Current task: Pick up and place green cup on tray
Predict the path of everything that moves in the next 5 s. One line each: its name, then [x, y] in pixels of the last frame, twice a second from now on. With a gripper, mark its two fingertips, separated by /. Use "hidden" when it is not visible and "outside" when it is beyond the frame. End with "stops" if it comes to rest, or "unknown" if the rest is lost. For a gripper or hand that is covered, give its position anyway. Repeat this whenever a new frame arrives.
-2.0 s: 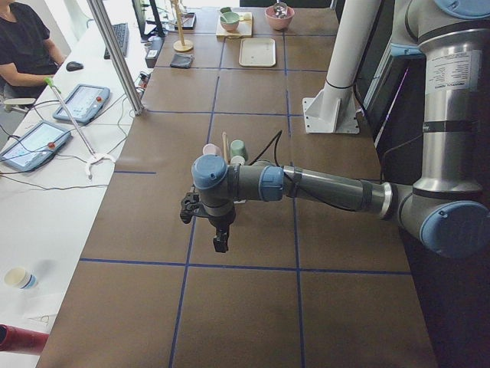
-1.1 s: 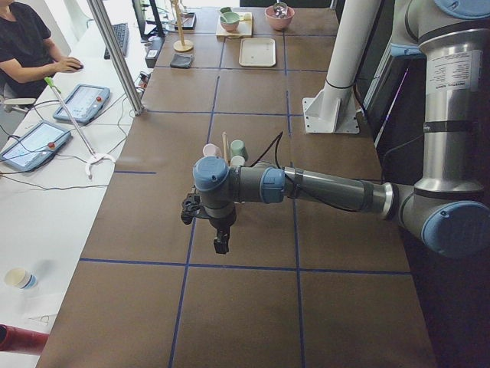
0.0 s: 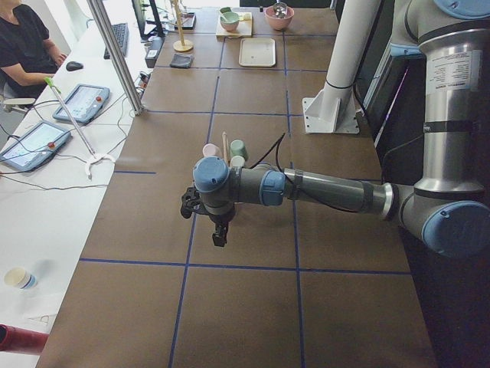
cream tray: [257, 52] [257, 52] [257, 52] [257, 52] [257, 52] [257, 52] [257, 52] [257, 52] [257, 53] [251, 59] [243, 65]
robot's right gripper: [262, 12]/[262, 7] [258, 26]/[259, 20] [259, 34]/[260, 29] [259, 37]/[260, 31] [257, 39]/[258, 34] [259, 41]/[260, 35] [259, 41]/[260, 36] [260, 41]/[260, 38] [259, 41]/[259, 40] [256, 41]/[256, 40] [248, 48]/[248, 48]

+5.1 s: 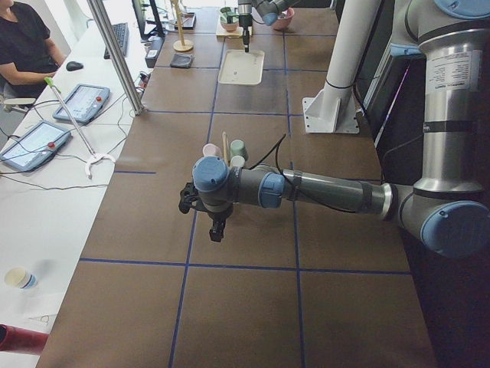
cream tray: [241, 67] [244, 92] [248, 107] [251, 111] stops
robot's left gripper: [221, 237]/[228, 211] [218, 236]/[226, 211] [218, 236]/[225, 211] [216, 234]/[224, 209] [214, 231]/[225, 207] [209, 221]/[221, 199] [195, 182]/[213, 165] [198, 132]/[220, 126] [218, 116]/[238, 119] [230, 101]/[247, 115] [233, 111]/[247, 127]
robot's right gripper: [247, 52]/[247, 52] [252, 78]/[252, 78] [256, 90]/[256, 90] [256, 91]/[256, 91] [255, 91]/[255, 91] [251, 88]/[251, 85] [245, 73]/[247, 69] [241, 63]/[244, 59] [237, 54]/[240, 50] [238, 50]/[241, 45] [238, 46]/[241, 42]

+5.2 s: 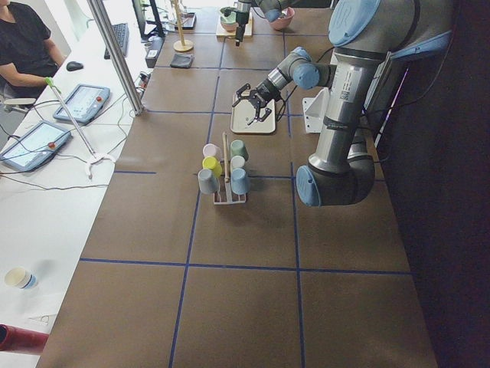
green cup: [239, 150] [239, 150] [239, 150] [239, 150] [239, 150] [239, 150] [239, 150] [238, 149] [238, 145] [237, 135] [238, 123]
robot's left gripper: [233, 117]/[246, 133] [237, 128]/[248, 142] [239, 137]/[250, 150] [236, 143]/[247, 156] [232, 146]/[244, 159] [231, 149]/[243, 162] [231, 149]/[242, 162] [231, 150]/[241, 161] [231, 146]/[239, 155] [229, 136]/[237, 146] [230, 120]/[238, 131]

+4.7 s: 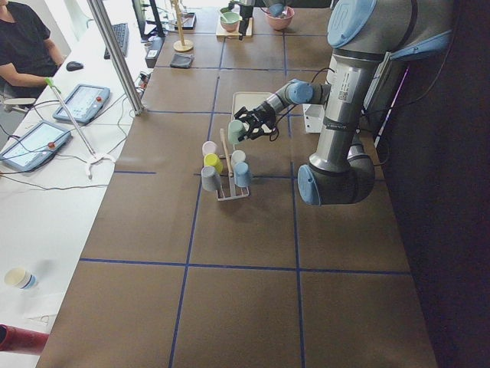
green cup: [237, 132] [239, 118] [243, 105] [245, 98] [245, 96] [244, 94] [245, 94] [246, 97] [247, 99] stops
robot's left gripper: [229, 132]/[237, 142] [231, 115]/[239, 127] [234, 104]/[243, 115] [236, 94]/[245, 99] [235, 96]/[243, 95] [237, 98]/[244, 93] [239, 99]/[246, 93] [241, 103]/[248, 96] stops
robot's right gripper: [240, 40]/[244, 36] [240, 40]/[244, 36] [240, 40]/[244, 36] [240, 40]/[244, 37] [240, 38]/[243, 34] [238, 28]/[242, 25] stops

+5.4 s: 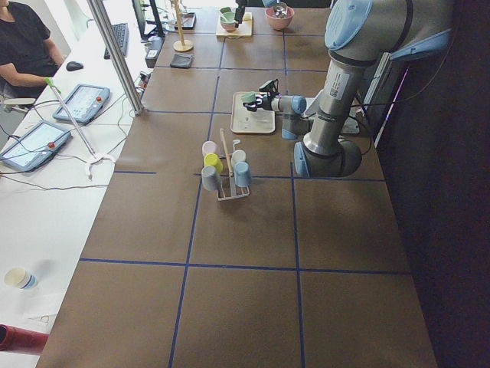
robot's left gripper: [244, 104]/[251, 98] [244, 105]/[252, 99] [243, 106]/[252, 99] [244, 99]/[254, 90] [244, 73]/[255, 66] [226, 64]/[237, 58] [204, 82]/[214, 74] [186, 110]/[195, 101] [188, 158]/[195, 142] [192, 206]/[203, 185] [208, 241]/[213, 215]
robot's right gripper: [237, 28]/[240, 24] [237, 28]/[240, 24] [237, 28]/[240, 24] [237, 28]/[240, 24] [237, 27]/[240, 24] [237, 21]/[239, 16] [237, 15]/[239, 10] [238, 14]/[239, 9] [238, 13]/[240, 8] [242, 6]/outside [250, 5]/outside

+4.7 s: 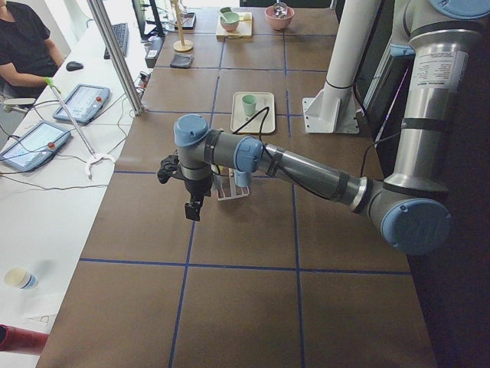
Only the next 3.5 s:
robot's left gripper: [196, 219]/[207, 196] [211, 247]/[214, 220] [216, 253]/[218, 226] [221, 259]/[226, 232] [233, 256]/[238, 229] stops

